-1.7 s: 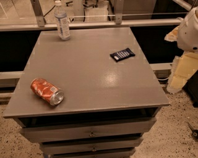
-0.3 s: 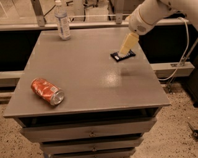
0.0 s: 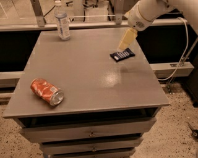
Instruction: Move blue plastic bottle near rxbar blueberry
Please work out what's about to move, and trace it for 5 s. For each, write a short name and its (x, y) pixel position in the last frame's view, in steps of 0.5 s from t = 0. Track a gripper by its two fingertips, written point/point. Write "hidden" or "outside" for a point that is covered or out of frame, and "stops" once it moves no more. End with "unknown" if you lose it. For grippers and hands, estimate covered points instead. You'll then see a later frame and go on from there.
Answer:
clear plastic bottle with blue label: (62, 22) (62, 22) (62, 22) (62, 22) (62, 22) (62, 22) (62, 22) (62, 22) (62, 22) (63, 21) (66, 18)
robot gripper: (119, 50)/(125, 15) (118, 49)/(124, 15) (107, 43)/(116, 14) (91, 34)/(103, 12) (74, 28)/(87, 9) (63, 27)/(77, 8) (53, 30)/(67, 11) (51, 33)/(64, 14) (53, 35)/(65, 16) (58, 30)/(63, 21) (62, 25)/(65, 20)

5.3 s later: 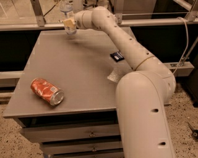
clear plastic bottle with blue label: (68, 16) (85, 15) (97, 28) (98, 29) (99, 30) (99, 30) (99, 30) (99, 30) (99, 30) (98, 30) (97, 31)
robot gripper: (64, 23)/(67, 18) (80, 22)/(83, 18) (92, 34)/(95, 29) (93, 36)/(96, 31) (93, 37)/(97, 32) (94, 38)/(97, 33) (93, 38)/(97, 33) (93, 38)/(97, 33) (93, 38)/(97, 33) (92, 39)/(96, 33) (89, 41)/(96, 31)

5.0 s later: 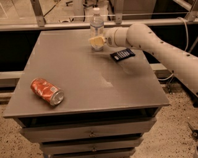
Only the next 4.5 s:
clear plastic bottle with blue label: (97, 31) (97, 31) (97, 31) (98, 30) (99, 27) (105, 28) (110, 30) (112, 32) stops
robot gripper: (89, 41)/(96, 31) (86, 43)/(96, 26) (88, 40)/(95, 27) (91, 36)/(96, 30) (93, 34)/(96, 29) (98, 35)/(102, 29) (103, 37)/(106, 31) (104, 40)/(109, 32) (103, 42)/(110, 30) (103, 45)/(112, 28)

